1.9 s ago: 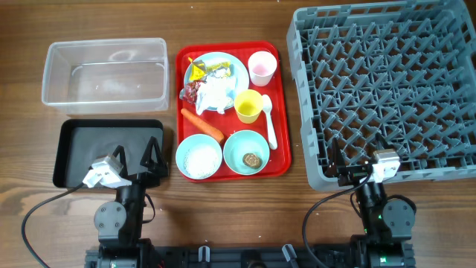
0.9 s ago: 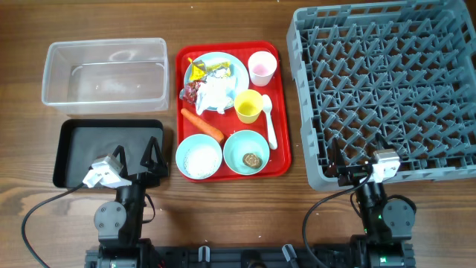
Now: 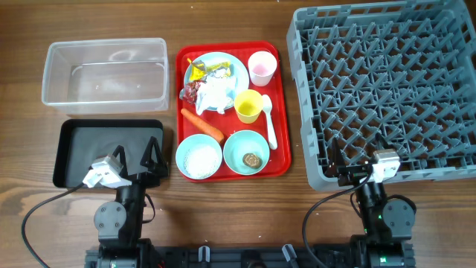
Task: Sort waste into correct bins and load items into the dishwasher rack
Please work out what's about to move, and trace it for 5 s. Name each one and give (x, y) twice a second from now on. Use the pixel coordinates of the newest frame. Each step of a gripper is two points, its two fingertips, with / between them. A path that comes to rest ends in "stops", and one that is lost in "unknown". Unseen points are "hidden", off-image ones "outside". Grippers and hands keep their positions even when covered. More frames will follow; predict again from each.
large crumpled white napkin: (213, 94) (213, 94) (213, 94) (213, 94) (213, 94) (214, 94) (215, 93) (202, 86) (170, 69) (139, 52) (91, 61)
robot's left gripper: (121, 147)/(152, 138) (121, 146)/(152, 138) (120, 137)/(156, 136) (118, 97)/(158, 85) (187, 91)/(219, 87) (201, 93)/(220, 92) (203, 94)/(222, 93) (211, 98)/(211, 98) (209, 77)/(209, 77) (141, 62)/(141, 62) (86, 73)/(86, 73)

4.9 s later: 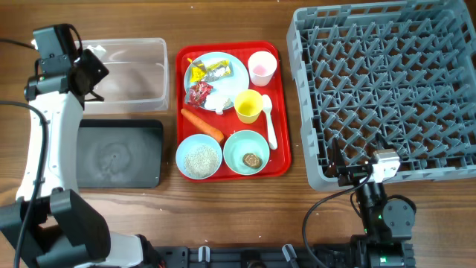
large crumpled white napkin: (93, 58) (84, 70) (82, 82) (83, 86) stops
robot's left gripper: (88, 71)/(88, 71) (73, 82)/(73, 82) (53, 79)/(79, 56) (142, 67)/(172, 56) (198, 99)/(223, 97) (185, 97)/(210, 95) (186, 102)/(208, 100) (185, 100)/(205, 99) (185, 99)/(204, 98) (185, 101)/(204, 99) (187, 102)/(201, 102)

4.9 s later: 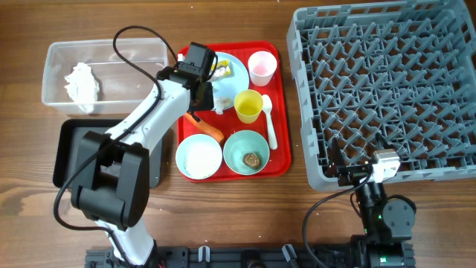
red wrapper: hidden (210, 89) (210, 89) (211, 75) (147, 58) (126, 63) (119, 74) (112, 84) stops
robot's left gripper: (186, 102)/(202, 101) (191, 103)/(196, 103) (192, 103)/(192, 103) (190, 90)/(190, 90) (134, 75)/(135, 75) (102, 78)/(102, 78) (89, 77)/(108, 61) (152, 52)/(172, 44) (187, 71)/(209, 66) (189, 76)/(211, 71) (190, 77)/(213, 73)

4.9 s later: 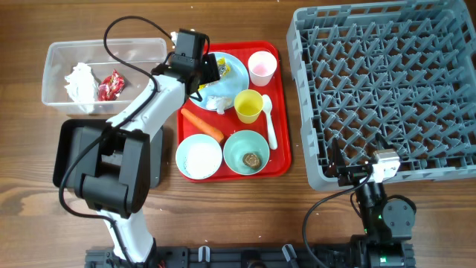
yellow and silver wrapper: (210, 74) (211, 73) (211, 72) (211, 71) (212, 71) (213, 71) (213, 71) (196, 51) (167, 35) (138, 72) (142, 87)
robot's left gripper: (190, 72)/(213, 67) (182, 75)/(208, 70) (199, 87)/(222, 82) (202, 86)/(224, 81) (200, 80)/(221, 75) (200, 76)/(217, 72) (203, 71)/(208, 70) (204, 64)/(204, 64) (143, 41)/(143, 41) (131, 72)/(131, 72) (122, 83)/(146, 63)

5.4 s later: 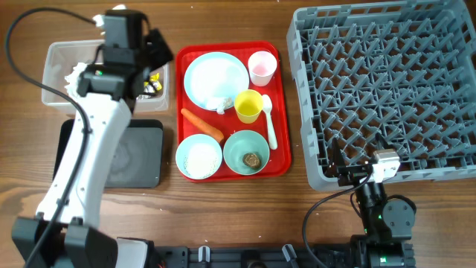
small white tissue wad: (220, 103) (220, 103) (220, 103) (220, 103) (220, 103) (220, 102) (208, 93) (150, 82) (130, 72) hidden (133, 68)
robot's left gripper: (134, 56)/(163, 43) (202, 82)/(221, 80) (200, 88)/(219, 86) (201, 95)/(218, 94) (205, 101)/(224, 98) (212, 101)/(220, 101) (209, 78)/(210, 78) (112, 58)/(114, 56) (111, 64)/(123, 53) (159, 73)/(173, 66) (205, 110)/(215, 107)

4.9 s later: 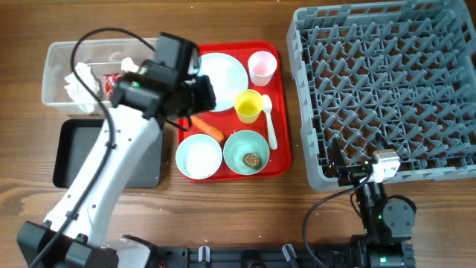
light blue bowl of rice: (199, 156) (199, 156) (199, 156) (199, 156) (199, 156) (198, 154) (194, 143) (164, 131) (120, 136) (94, 141) (90, 147)
robot's left gripper: (202, 101)/(213, 98) (205, 134)/(212, 131) (213, 143)/(220, 140) (212, 147)/(219, 144) (215, 145)/(218, 144) (217, 145)/(217, 145) (214, 136)/(214, 136) (182, 121)/(182, 121) (133, 123)/(133, 123) (99, 129)/(99, 129) (88, 133)/(88, 133)

